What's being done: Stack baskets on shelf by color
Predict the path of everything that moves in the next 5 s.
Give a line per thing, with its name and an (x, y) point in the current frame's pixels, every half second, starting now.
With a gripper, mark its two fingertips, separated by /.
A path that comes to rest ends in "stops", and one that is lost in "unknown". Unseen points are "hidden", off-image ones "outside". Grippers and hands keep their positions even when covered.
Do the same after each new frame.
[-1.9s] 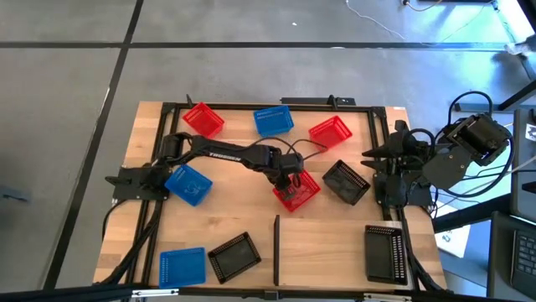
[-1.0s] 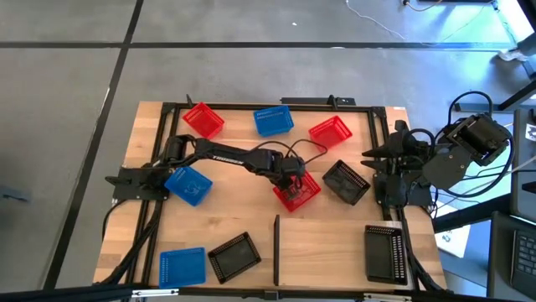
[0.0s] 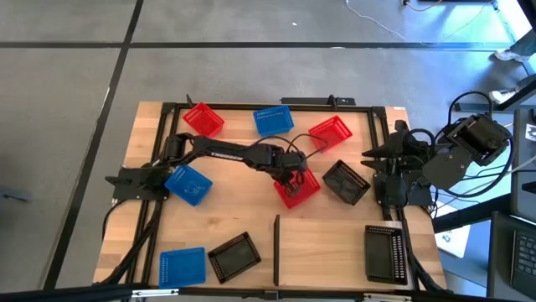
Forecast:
red plastic basket: (296, 187) (307, 169) (315, 158) (320, 150) (320, 149) (319, 151) (319, 154) (319, 157) (320, 159) (329, 185) (337, 210)
robot's left gripper: (288, 177)/(288, 177) (297, 155)/(297, 155) (300, 150)/(300, 150) (302, 143)/(302, 143) (303, 143)/(303, 143) (303, 145)/(303, 145) (304, 146)/(304, 146) (304, 145)/(306, 149) (307, 160)/(309, 164) (304, 170)/(305, 175) (291, 172)/(293, 176)
robot's right gripper: (361, 163)/(362, 156) (361, 162)/(362, 154) (357, 167)/(358, 160) (337, 160)/(339, 153) (330, 147)/(334, 141) (329, 141)/(333, 135) (330, 136)/(331, 135) (331, 135)/(331, 135) (331, 137)/(331, 137) (331, 137)/(331, 137) (337, 180)/(337, 180)

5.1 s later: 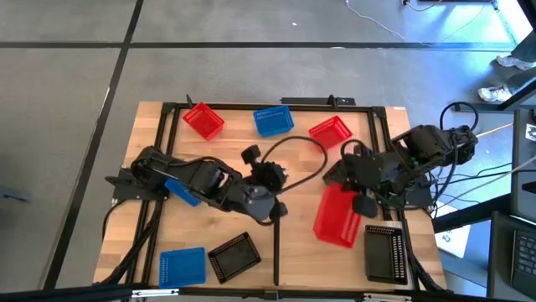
red plastic basket: (339, 215) (342, 234) (344, 254) stops
robot's left gripper: (285, 169)/(287, 174) (276, 188)/(276, 193) (276, 190)/(276, 194) (276, 190)/(276, 194) (276, 190)/(276, 194) (275, 190)/(275, 194) (250, 195)/(251, 199) (248, 188)/(250, 192) (209, 175)/(212, 177) (203, 189)/(207, 190) (202, 190)/(205, 191)
robot's right gripper: (341, 190)/(341, 190) (340, 222)/(340, 222) (340, 229)/(340, 229) (341, 229)/(342, 226) (341, 231)/(341, 227) (342, 223)/(342, 220) (341, 199)/(341, 194) (351, 193)/(351, 188) (355, 190)/(355, 185) stops

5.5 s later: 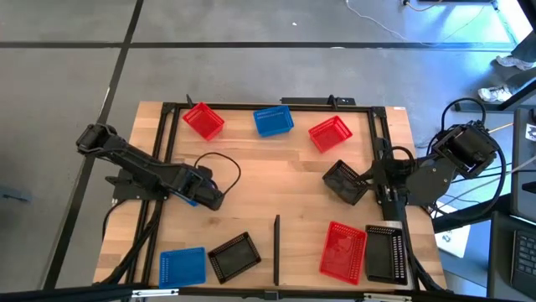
blue plastic basket: (188, 185) (189, 185) (189, 186) (207, 162) (241, 142) (262, 140) (269, 142) (271, 143) (277, 147) (283, 148) (284, 148)
robot's left gripper: (204, 193)/(206, 195) (202, 194)/(205, 195) (205, 200)/(205, 200) (212, 181)/(212, 181) (238, 155)/(238, 155) (254, 147)/(254, 147) (260, 153)/(260, 153) (259, 155)/(259, 155) (266, 157)/(266, 157) (273, 157)/(273, 157) (274, 159)/(274, 159)
robot's right gripper: (354, 187)/(353, 183) (354, 187)/(353, 183) (354, 187)/(353, 183) (349, 170)/(349, 165) (339, 149)/(341, 145) (314, 149)/(316, 145) (299, 148)/(300, 144) (297, 147)/(297, 144) (295, 140)/(298, 132) (297, 130)/(300, 123) (297, 131)/(297, 130)

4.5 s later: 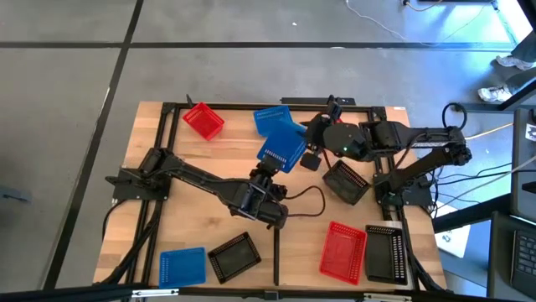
robot's left gripper: (273, 157)/(273, 157) (274, 159)/(274, 159) (280, 160)/(279, 161) (280, 167)/(279, 168) (280, 166)/(279, 168) (282, 163)/(282, 165) (284, 162)/(284, 164) (285, 161)/(285, 163) (287, 158)/(287, 161) (288, 157)/(287, 160) (291, 168)/(290, 172)

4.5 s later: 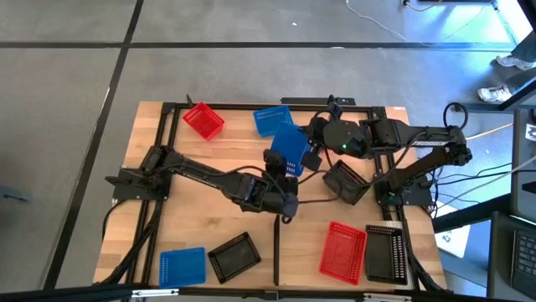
blue plastic basket: (290, 149) (289, 151) (288, 152) (290, 172) (296, 203) (300, 229) (300, 235) (300, 241) (301, 246) stops
robot's left gripper: (288, 157)/(287, 160) (291, 168)/(290, 172) (293, 182)/(293, 187) (268, 194)/(269, 199) (244, 188)/(244, 194) (240, 195)/(241, 201) (240, 196)/(241, 202) (240, 196)/(241, 202) (236, 197)/(237, 202) (220, 206)/(223, 211) (231, 228)/(234, 231)
robot's right gripper: (298, 131)/(298, 131) (300, 130)/(300, 130) (300, 131)/(300, 131) (306, 150)/(306, 150) (311, 186)/(311, 186) (308, 213)/(308, 213) (308, 220)/(309, 219) (307, 222)/(308, 220) (309, 218)/(310, 215) (315, 199)/(316, 197) (328, 190)/(328, 187)

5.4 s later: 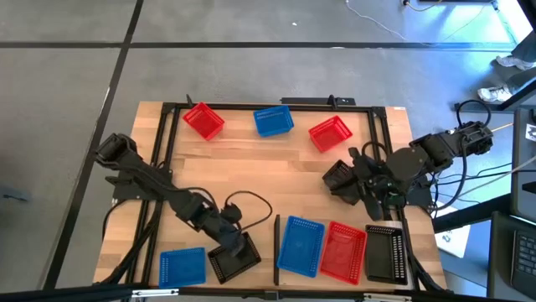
black plastic basket: (234, 258) (235, 259) (236, 261) (236, 250) (234, 218) (249, 179) (267, 154) (270, 154) (271, 155) (272, 157) (274, 159)
robot's left gripper: (233, 236)/(236, 239) (233, 239)/(235, 242) (233, 239)/(235, 243) (238, 243)/(238, 243) (231, 218)/(231, 218) (242, 150)/(242, 150) (257, 139)/(257, 139) (260, 142)/(260, 142) (260, 140)/(260, 140) (263, 143)/(263, 143) (265, 144)/(267, 146)
robot's right gripper: (331, 194)/(330, 191) (332, 194)/(331, 192) (332, 195)/(331, 192) (332, 194)/(331, 192) (331, 194)/(331, 191) (317, 165)/(318, 162) (303, 156)/(304, 153) (299, 155)/(299, 154) (293, 156)/(295, 149) (287, 149)/(290, 143) (288, 146)/(289, 146)

